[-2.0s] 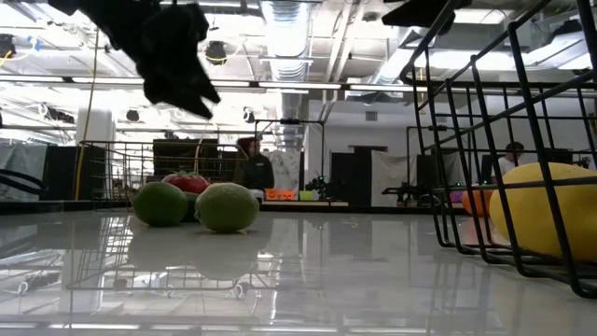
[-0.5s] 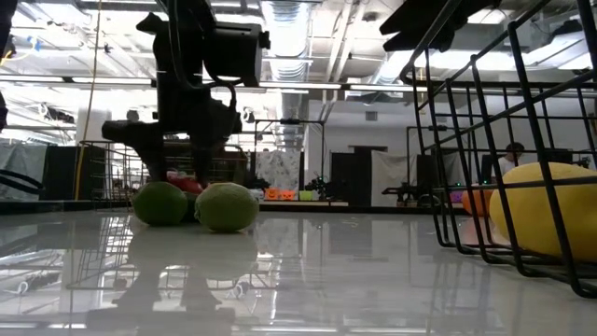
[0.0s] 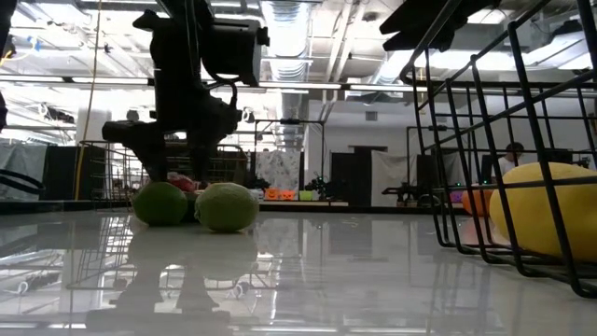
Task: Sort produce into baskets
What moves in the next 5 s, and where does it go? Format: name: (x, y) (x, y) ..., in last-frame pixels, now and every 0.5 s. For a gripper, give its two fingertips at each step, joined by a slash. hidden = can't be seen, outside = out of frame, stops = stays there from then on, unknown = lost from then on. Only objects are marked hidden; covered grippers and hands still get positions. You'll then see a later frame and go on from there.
red round fruit: (177, 195) (172, 195) (142, 195) (151, 186) (196, 131) (300, 45) hidden (564, 107) hidden hidden hidden
light green lime: (227, 207) (227, 207) (227, 207) (227, 207) (227, 207) (227, 207) (227, 207) (227, 207) (234, 207) (247, 206) (255, 205)
robot's left gripper: (198, 180)/(164, 192) (189, 181)/(156, 194) (157, 200)/(121, 213) (154, 198)/(124, 209) (191, 138)/(173, 144) (306, 78)/(308, 50) (424, 2)/outside (510, 8)/outside (337, 62)/(335, 44) (238, 178)/(229, 189) (259, 186)/(258, 197)
robot's right gripper: (380, 32)/(385, 50) (380, 29)/(384, 48) (380, 27)/(384, 47) (379, 27)/(383, 46) (381, 31)/(385, 49) (418, 34)/(422, 49) (436, 37)/(443, 51) (436, 41)/(442, 54) (438, 37)/(443, 51) (437, 28)/(441, 45) (437, 28)/(441, 45)

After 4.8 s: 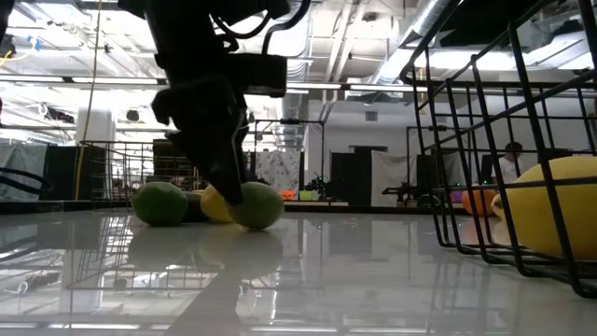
light green lime: (255, 205) (255, 205) (295, 191) (394, 156) (492, 121) (538, 141) (550, 198) (554, 220) stops
yellow lemon: (224, 203) (224, 203) (224, 203) (224, 203) (224, 203) (224, 203) (224, 203) (224, 203) (223, 201) (249, 164) (364, 0)
robot's left gripper: (244, 192)/(238, 204) (269, 193)/(272, 203) (266, 200)/(266, 206) (367, 19)/outside (443, 5)/outside (306, 105)/(307, 100) (246, 173)/(251, 183) (228, 186)/(242, 189) (227, 197)/(236, 199) (259, 170)/(264, 167) outside

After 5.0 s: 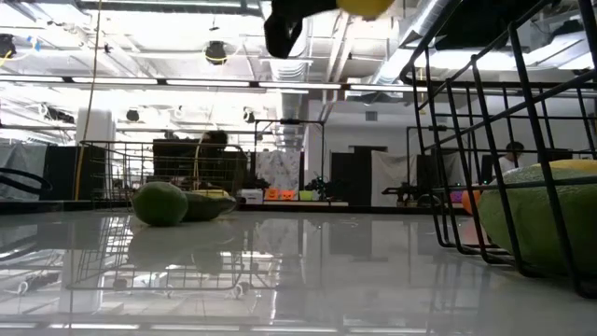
yellow lemon: (364, 0) (425, 0) (477, 33) (492, 163) (497, 163) stops
dark green cucumber: (192, 206) (192, 206) (192, 206) (192, 206) (192, 206) (192, 206) (192, 206) (194, 206) (201, 206) (202, 206) (228, 179)
robot's left gripper: outside outside outside (308, 88)/(314, 82) (211, 153)/(222, 154) (195, 197)/(210, 196) (198, 201)/(211, 201) (210, 197)/(212, 197) (230, 170)/(231, 170) (212, 193)/(221, 195) (214, 214)/(220, 219)

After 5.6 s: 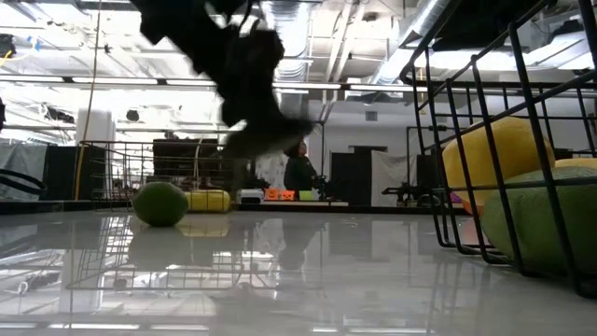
dark green lime: (160, 203) (160, 203) (160, 203) (160, 203) (160, 203) (160, 203) (101, 201) (67, 200) (51, 201) (35, 203) (41, 201)
dark green cucumber: (267, 137) (241, 112) (216, 87) hidden hidden hidden hidden hidden hidden hidden hidden
robot's left gripper: (288, 138)/(292, 134) (323, 63)/(327, 56) (228, 79)/(234, 83) (205, 115)/(217, 120) (235, 94)/(227, 79) (196, 146)/(193, 144) (174, 208)/(156, 223) (161, 184)/(140, 198) (62, 171)/(2, 187) (50, 193)/outside (43, 207)/outside

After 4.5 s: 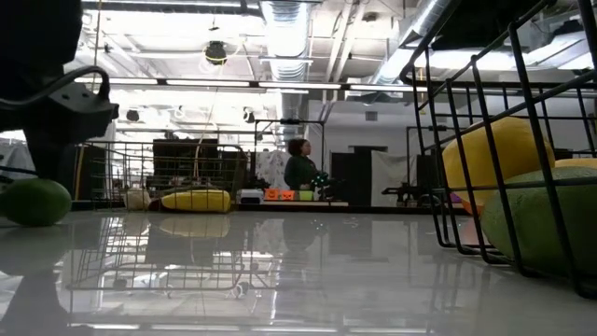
dark green lime: (35, 203) (41, 201) (71, 191) hidden hidden (511, 2) hidden hidden hidden hidden hidden
robot's left gripper: (50, 193)/outside (43, 207)/outside (74, 204)/(45, 218) (260, 112)/(253, 96) outside (494, 9)/outside outside outside outside outside outside
robot's right gripper: (428, 34)/(433, 49) (428, 34)/(433, 49) (427, 34)/(432, 49) (424, 39)/(429, 53) (423, 43)/(429, 55) (428, 42)/(435, 54) (436, 58)/(445, 67) (452, 112)/(467, 113) (468, 170)/(482, 168) (469, 186)/(487, 180) (483, 179)/(509, 172)

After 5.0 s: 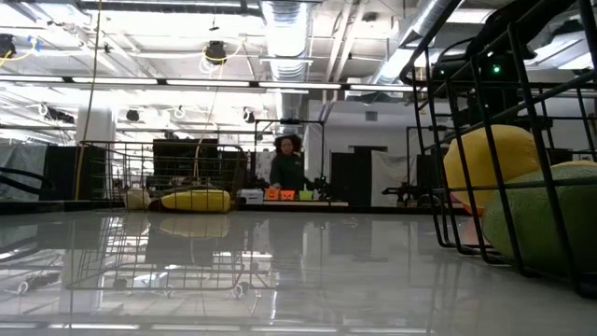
yellow-orange fruit: hidden hidden (439, 203) (441, 203) (442, 203) (444, 203) (447, 203) (451, 203) (448, 203) (442, 199) (434, 159)
robot's right gripper: (483, 179)/(509, 172) (501, 196)/(529, 189) (450, 193)/(475, 195) (413, 168)/(435, 167) (411, 201)/(428, 198) (409, 185)/(426, 182) (418, 195)/(447, 187) (435, 211)/(462, 201) (427, 215)/(454, 207) (418, 214)/(436, 215) (396, 165)/(409, 182)

